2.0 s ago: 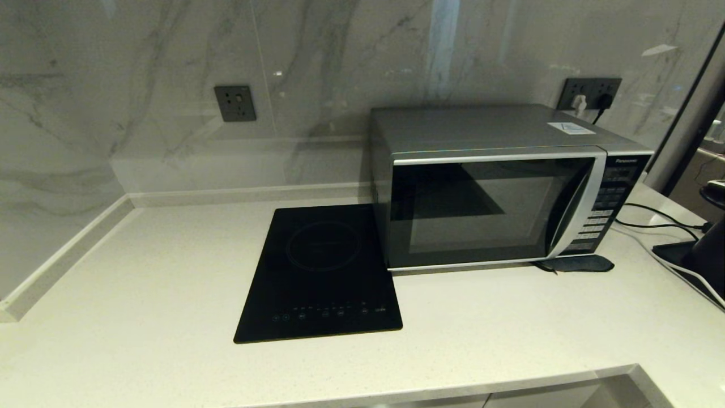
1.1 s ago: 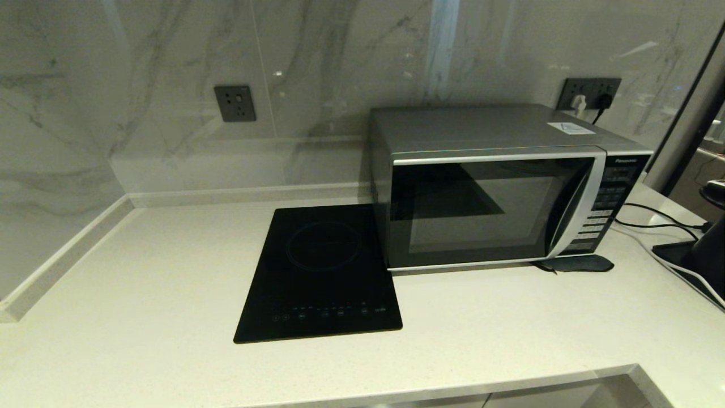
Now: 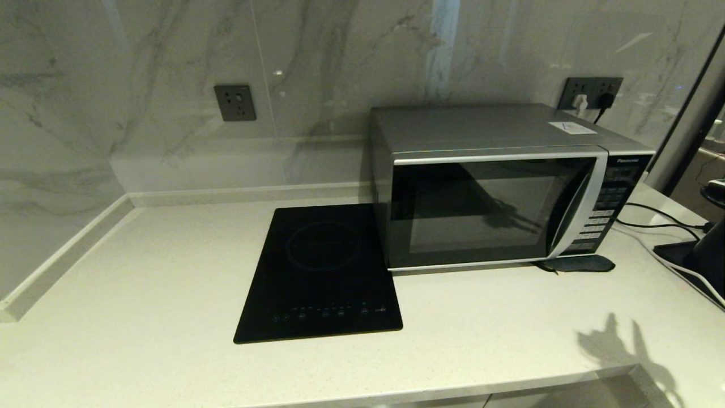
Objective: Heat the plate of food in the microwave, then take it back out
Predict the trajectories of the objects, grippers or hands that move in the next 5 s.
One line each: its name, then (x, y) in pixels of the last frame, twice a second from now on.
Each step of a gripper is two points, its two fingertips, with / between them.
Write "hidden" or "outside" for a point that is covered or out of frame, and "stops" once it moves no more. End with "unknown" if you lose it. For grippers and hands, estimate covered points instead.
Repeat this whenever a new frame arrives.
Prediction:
robot's right gripper: outside (686, 176)/outside (607, 196)/(681, 203) (582, 195)/(652, 200) (581, 205)/(647, 212) (576, 211)/(639, 218) (571, 209)/(632, 215) (579, 209)/(639, 216) (588, 210)/(624, 215) (600, 213)/(610, 214) (606, 225)/(617, 226)

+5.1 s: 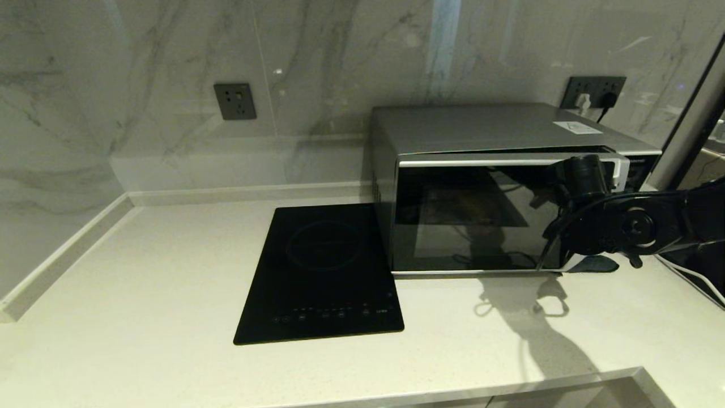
robot's right gripper: (606, 227)/(618, 228) (597, 228)/(623, 231) (586, 226)/(637, 231) (588, 202)/(658, 210) (667, 147)/outside (705, 119)/outside (672, 124)/(673, 125) (625, 128)/(626, 129) (602, 142)/(604, 143) (593, 152)/(595, 153) (601, 162)/(602, 163)

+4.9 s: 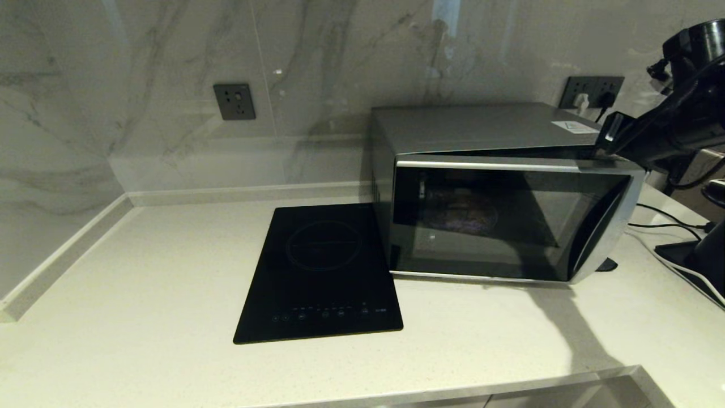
microwave door: (507, 221) (521, 241) (535, 260) (534, 277) (530, 294) (502, 303) (474, 313) (443, 317) (425, 317) stops
robot's right gripper: (599, 161)/(600, 161) (615, 178)/(617, 179) (619, 194)/(621, 195) (625, 219)/(627, 219) (626, 260)/(627, 260) (604, 300)/(606, 300) (592, 314)/(594, 314) (569, 320)/(571, 320) (692, 261)/(694, 261) outside (667, 266)/(677, 278)

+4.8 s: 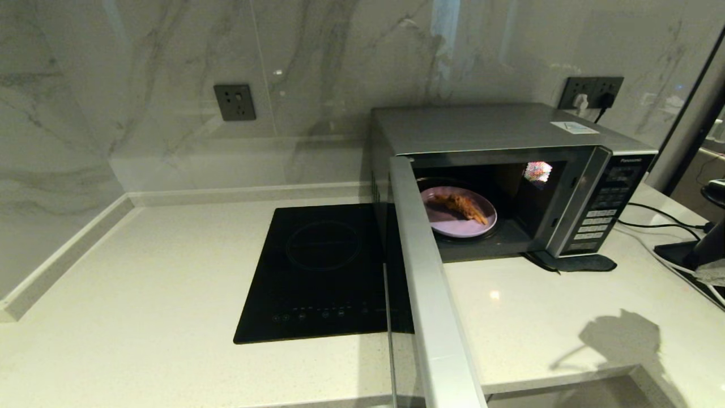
robot's right gripper: (700, 276)/(701, 277) (610, 238)/(630, 269) (534, 225)/(559, 263) (504, 224)/(536, 256) (487, 217)/(517, 249) (482, 219)/(511, 251) (476, 224)/(504, 254) (475, 231)/(503, 261) (481, 235)/(511, 266) (488, 242)/(520, 273) (485, 226)/(516, 258)

